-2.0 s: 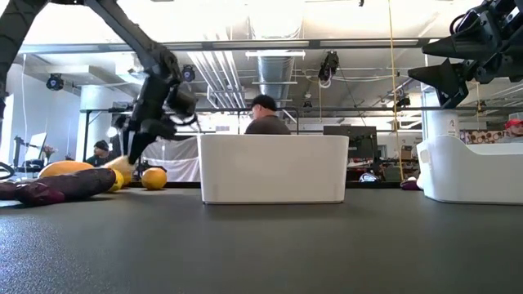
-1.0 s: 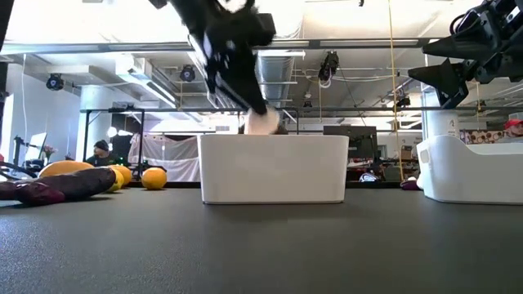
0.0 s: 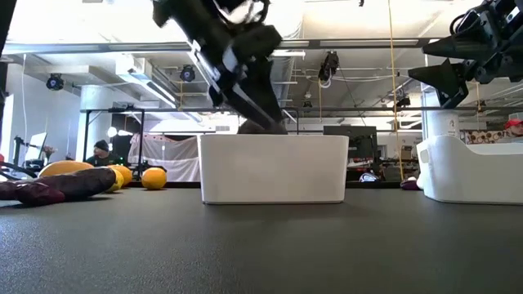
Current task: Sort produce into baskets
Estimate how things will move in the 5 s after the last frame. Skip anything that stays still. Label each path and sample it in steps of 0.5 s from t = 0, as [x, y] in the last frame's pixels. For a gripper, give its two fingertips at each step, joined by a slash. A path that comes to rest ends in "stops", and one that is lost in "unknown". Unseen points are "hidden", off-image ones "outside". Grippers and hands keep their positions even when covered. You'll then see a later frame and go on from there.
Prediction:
white basket with notched rim: [477, 171] [477, 171] [477, 171] [477, 171] [477, 171] [474, 171] [469, 171] stops
left gripper: [273, 131]/[282, 122] [188, 49]/[181, 30] [175, 55]/[167, 29] [195, 66]/[190, 42] [222, 78]/[222, 59] [251, 101]/[246, 94] [279, 127]/[267, 134] [282, 125]/[271, 135] [283, 125]/[271, 136] [280, 127]/[269, 138] [276, 130]/[265, 141]
right gripper: [422, 50]/[408, 73] [422, 50]/[408, 73] [423, 33]/[407, 51] [410, 43]/[411, 53] [394, 60]/[416, 62] [399, 109]/[420, 108] [409, 166]/[425, 163] [412, 173]/[437, 170] [417, 180]/[445, 176] [425, 178]/[452, 174] [432, 162]/[462, 158]

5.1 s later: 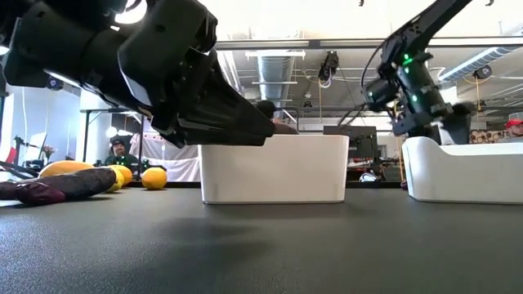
left gripper: [275, 131]/[265, 142] [283, 186]/[271, 186] [284, 208]/[273, 205] [282, 202]/[270, 200] [282, 202]/[270, 200] [266, 159]/[260, 165] [247, 107]/[246, 122] [228, 54]/[232, 78] [186, 17]/[206, 48] [172, 17]/[195, 48] [180, 39]/[198, 67]
right gripper: [433, 159]/[464, 155] [418, 184]/[448, 180] [408, 191]/[441, 186] [395, 179]/[428, 176] [411, 176]/[445, 172] [384, 156]/[415, 155] [345, 131]/[371, 135] [305, 106]/[327, 114] [280, 140]/[302, 145] [278, 127]/[296, 135] [289, 74]/[299, 90]

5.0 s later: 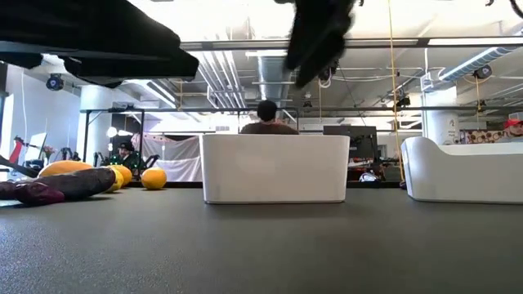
left gripper: [181, 41]/[199, 68] [203, 80]/[210, 95] [228, 112]/[225, 117] [236, 120]/[229, 122] [235, 118]/[229, 121] [235, 121]/[229, 122] [215, 123]/[209, 128] [190, 121]/[184, 130] [181, 110]/[176, 118] [173, 99]/[168, 105] [183, 37]/[178, 42]
right gripper: [289, 70]/[299, 87] outside outside outside outside outside outside [290, 89]/[306, 86] [320, 94]/[320, 90] [349, 100]/[333, 94] outside

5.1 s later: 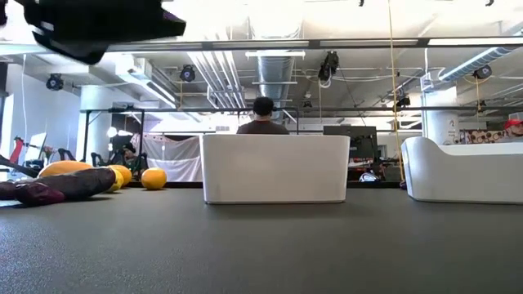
left gripper: [186, 26]/[180, 31] [168, 0]/[163, 0] [168, 0]/[163, 0] [169, 0]/[165, 0] [170, 0]/[166, 0] [171, 0]/[167, 2] [178, 9]/[173, 18] [180, 23]/[175, 34] [177, 39]/[172, 51] [159, 100]/[154, 108] [161, 153]/[163, 149]
right gripper: outside outside outside outside outside [313, 80]/[319, 72] [299, 128]/[305, 122] [289, 153]/[297, 149] [299, 118]/[311, 117] [369, 84]/[380, 80] [390, 133]/[402, 128]

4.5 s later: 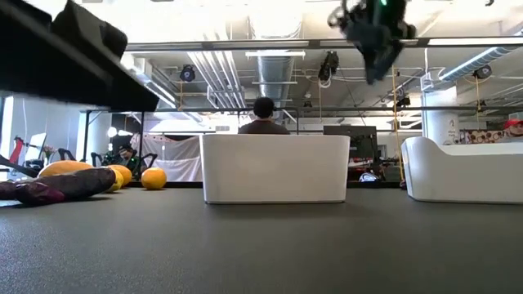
small white mushroom: hidden hidden hidden hidden hidden hidden [383, 149] [302, 117] hidden hidden hidden
left gripper: [159, 100]/[154, 108] [161, 153]/[163, 149] [163, 207]/[172, 189] [145, 179]/[154, 168] [138, 165]/[148, 158] [137, 165]/[149, 158] [143, 144]/[157, 140] [147, 138]/[160, 136] [157, 133]/[162, 129] [160, 130]/[163, 125] [163, 125]/[162, 124]
right gripper: [369, 84]/[380, 80] [390, 133]/[402, 128] [411, 181]/[425, 176] [412, 182]/[425, 177] [414, 184]/[426, 180] [414, 181]/[423, 178] [386, 152]/[393, 148] [306, 120]/[313, 116] [288, 147]/[296, 143] [300, 116]/[307, 112] [343, 125]/[357, 122]

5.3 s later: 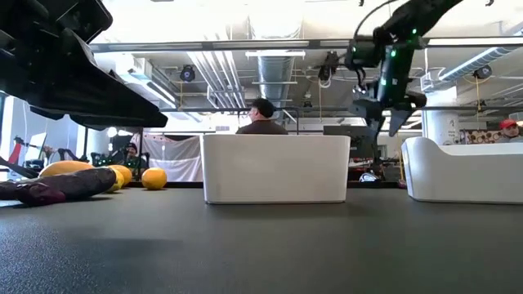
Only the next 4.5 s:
small white mushroom: hidden hidden hidden hidden hidden hidden hidden [380, 139] [309, 129] hidden
left gripper: [166, 123]/[160, 123] [167, 126]/[162, 126] [168, 130]/[163, 130] [168, 132]/[163, 133] [168, 135]/[163, 137] [169, 135]/[164, 137] [169, 134]/[164, 137] [169, 132]/[164, 136] [179, 126]/[174, 127] [195, 99]/[189, 88]
right gripper: [373, 139]/[391, 136] [381, 160]/[402, 157] [389, 178]/[411, 174] [397, 181]/[414, 178] [405, 185]/[418, 181] [403, 176]/[412, 172] [393, 159]/[401, 154] [383, 141]/[390, 136] [311, 134]/[322, 132] [294, 149]/[306, 145]

